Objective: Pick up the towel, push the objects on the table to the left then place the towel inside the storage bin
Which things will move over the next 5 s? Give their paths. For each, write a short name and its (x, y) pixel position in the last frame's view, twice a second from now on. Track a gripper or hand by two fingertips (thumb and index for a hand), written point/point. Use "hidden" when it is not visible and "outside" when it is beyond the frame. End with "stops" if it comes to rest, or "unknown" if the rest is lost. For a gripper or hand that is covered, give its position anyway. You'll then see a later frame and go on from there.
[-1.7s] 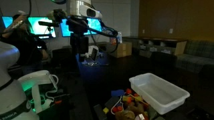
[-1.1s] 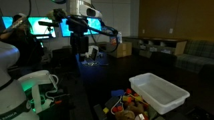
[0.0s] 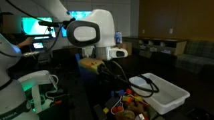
human hand: (32, 38)/(34, 40) (32, 44)/(34, 46) (31, 49)/(33, 51) (30, 51)/(32, 53) (29, 50)/(31, 52) outside outside outside outside outside (27, 49)/(29, 51)
gripper: (116, 95)/(104, 88) outside/(120, 118) outside outside outside outside outside outside outside outside outside

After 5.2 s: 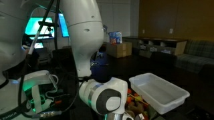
white towel: hidden hidden hidden hidden (96, 118) (94, 110) (93, 102) (95, 97) (97, 98) (99, 109) (91, 117)
brown plush animal: (130, 112) (130, 112) (130, 111) (130, 109) (129, 107) (128, 105) (124, 102) stops
red plush vegetable with green leaves: (150, 117) (149, 117) (148, 117) (147, 116) (143, 116) (140, 115) stops
blue toy block: hidden hidden hidden (121, 90) (122, 88) (123, 87) (125, 85) (126, 84) stops
human hand: (27, 49)/(29, 51) (32, 49)/(35, 51) (37, 51)/(39, 52) (41, 51)/(44, 53) (46, 50)/(48, 52) (51, 50)/(53, 51) (55, 50)/(57, 52) (54, 50)/(57, 51) (47, 48)/(49, 50) (37, 49)/(39, 51) (36, 48)/(38, 50)
gripper: outside outside outside outside (98, 117)/(96, 116) (95, 106)/(94, 106) (97, 98)/(96, 97) (102, 94)/(101, 94) (103, 96)/(103, 95) (100, 107)/(99, 106) (92, 119)/(91, 118)

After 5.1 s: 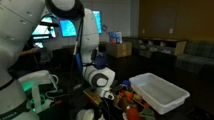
white towel: (90, 118) (84, 116) (83, 111) (81, 106) (81, 99) (83, 93) (85, 91) (87, 92) (90, 102) (96, 116) hidden
dark rectangular eraser: (88, 90) hidden hidden (92, 88) (94, 87) (94, 87) hidden hidden hidden hidden (100, 83)
human hand: (36, 48)/(38, 50) (40, 47)/(42, 49) (41, 46)/(43, 48) (45, 44)/(47, 46) (50, 45)/(52, 46) (53, 43)/(55, 45) (51, 41)/(53, 43) (44, 39)/(47, 40) (37, 41)/(40, 43) (33, 46)/(36, 48) (35, 50)/(37, 52)
gripper: (91, 119)/(90, 119) (85, 116)/(84, 115) (79, 107)/(78, 107) (75, 101)/(74, 100) (78, 93)/(77, 92) (83, 87)/(82, 87) (87, 82)/(86, 82) (87, 85)/(86, 84) (88, 94)/(87, 93) (98, 117)/(97, 116) outside

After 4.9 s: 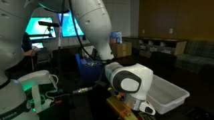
white towel: hidden hidden hidden (112, 112) (105, 104) (101, 95) (99, 92) (98, 103) hidden hidden (144, 119)
brown plush animal: hidden (122, 101) (117, 96) (113, 91) (110, 83) (111, 80) (112, 77) hidden hidden (112, 77) (112, 77)
red plush vegetable with green leaves: (139, 114) hidden hidden (130, 102) (125, 95) (118, 90) (116, 88) stops
small yellow cube: (110, 89) (110, 89) hidden hidden hidden hidden hidden hidden hidden (104, 79) (104, 79)
yellow play dough tub: hidden hidden hidden hidden (133, 93) (129, 91) stops
human hand: (34, 50)/(36, 52) (38, 52)/(41, 54) (44, 51)/(47, 53) (51, 50)/(53, 52) (56, 50)/(58, 52) (57, 47)/(59, 49) (49, 43)/(51, 45) (41, 46)/(44, 47) (40, 48)/(43, 49) (42, 50)/(45, 52) (47, 51)/(50, 52)
gripper: outside outside outside (121, 115)/(121, 114) (111, 102)/(111, 101) (106, 92)/(106, 91) (103, 89)/(103, 89) (102, 100)/(102, 99) outside outside outside

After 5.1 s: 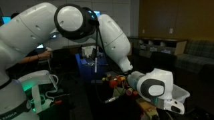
white towel: (144, 119) (145, 117) (134, 109) (122, 99) (114, 91) (112, 90) (115, 95) (119, 102) (122, 104) (123, 100) (122, 96)
brown plush animal: (112, 77) (112, 77) (112, 77) (111, 77) (109, 75) stops
red plush vegetable with green leaves: (116, 88) (116, 88) (115, 87) (113, 87) (107, 84) (106, 83) stops
human hand: (49, 51)/(51, 52) (54, 51)/(56, 52) (59, 50)/(61, 52) (63, 50)/(65, 52) (62, 49)/(64, 50) (55, 49)/(58, 51) (52, 50)/(54, 52) (54, 51)/(56, 53) (58, 51)/(60, 53) (62, 50)/(64, 52) (61, 49)/(64, 51)
gripper: outside outside (138, 112)/(137, 111) (125, 97)/(125, 96) (116, 88)/(116, 88) (115, 88)/(114, 87) (121, 96)/(120, 95) (128, 109)/(128, 108) (132, 109)/(131, 108) (131, 100)/(130, 100) (126, 93)/(126, 92)

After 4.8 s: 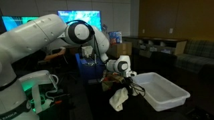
white towel: (123, 97) (121, 95) (118, 93) (116, 93) (114, 103) (110, 107) (102, 99) (99, 92) (98, 87) (101, 79) (109, 69)
red plush vegetable with green leaves: (106, 83) (106, 83) (106, 83) (106, 83) (106, 83) (106, 83) (106, 83) (106, 81) (106, 79) stops
human hand: (63, 50)/(65, 51) (59, 48)/(61, 49) (55, 46)/(57, 48) (51, 44)/(53, 45) (46, 41)/(48, 43) (45, 40)/(47, 42) (50, 42)/(53, 44) (55, 43)/(57, 44) (57, 40)/(60, 41) (58, 34)/(60, 36) (60, 27)/(63, 29)
gripper: (128, 96)/(128, 95) (121, 88)/(121, 88) (117, 85)/(117, 85) (125, 93)/(124, 92) (129, 109)/(128, 108) (115, 111)/(114, 110) (102, 95)/(102, 95) (98, 89)/(98, 88) (100, 82)/(99, 82) (100, 74)/(100, 74) (109, 64)/(108, 64)

